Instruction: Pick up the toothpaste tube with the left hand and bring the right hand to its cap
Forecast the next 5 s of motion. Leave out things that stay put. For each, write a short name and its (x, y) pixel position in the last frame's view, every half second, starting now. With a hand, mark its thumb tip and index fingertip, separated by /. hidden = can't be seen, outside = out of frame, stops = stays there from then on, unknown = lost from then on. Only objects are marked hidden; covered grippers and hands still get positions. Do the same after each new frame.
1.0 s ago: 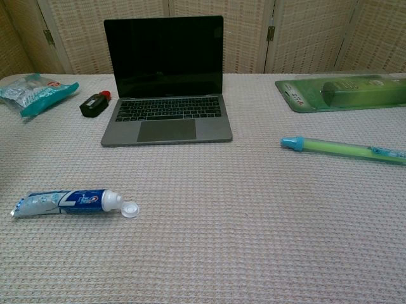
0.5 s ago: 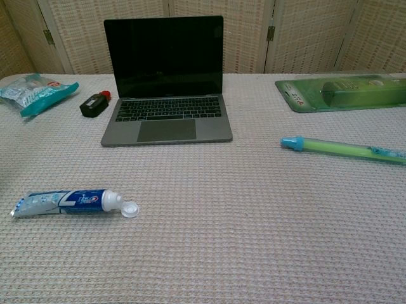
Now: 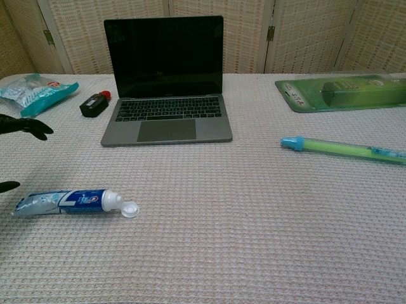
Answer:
blue and white toothpaste tube: (73, 202) (73, 202) (73, 202) (72, 197) (89, 159) (159, 101) (188, 81) (185, 86) (173, 90) (177, 79) (180, 77)
left robot hand: (20, 184)/(53, 132) (47, 220)/(81, 174) (56, 220)/(78, 190) (62, 207)/(73, 188) (81, 168)/(90, 147) (144, 116)/(153, 89) (171, 98)/(179, 68) (169, 101)/(176, 72) (159, 106)/(166, 77) (160, 98)/(167, 66) (164, 95)/(170, 64)
right robot hand: outside outside outside outside outside (337, 96)/(377, 0) (282, 90)/(294, 0) (253, 81)/(262, 0) (242, 80)/(244, 0) (225, 10)/(213, 0) (195, 21)/(181, 8)

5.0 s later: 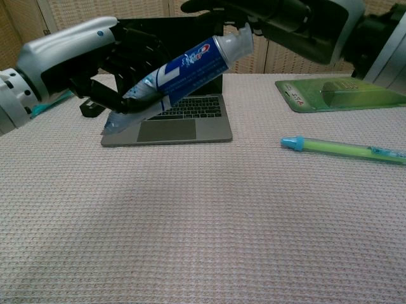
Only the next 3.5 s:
blue and white toothpaste tube: (180, 77) (177, 75) (175, 73) (176, 72) (158, 95) (114, 148) (101, 176) (104, 178)
left robot hand: (164, 95)/(170, 64) (162, 91)/(169, 61) (162, 88)/(168, 58) (162, 84)/(169, 56) (147, 104)/(152, 78) (111, 153)/(122, 133) (86, 173)/(106, 142) (51, 148)/(70, 94)
right robot hand: (195, 21)/(181, 8) (177, 18)/(162, 6) (173, 15)/(158, 3) (174, 18)/(159, 6) outside outside outside outside

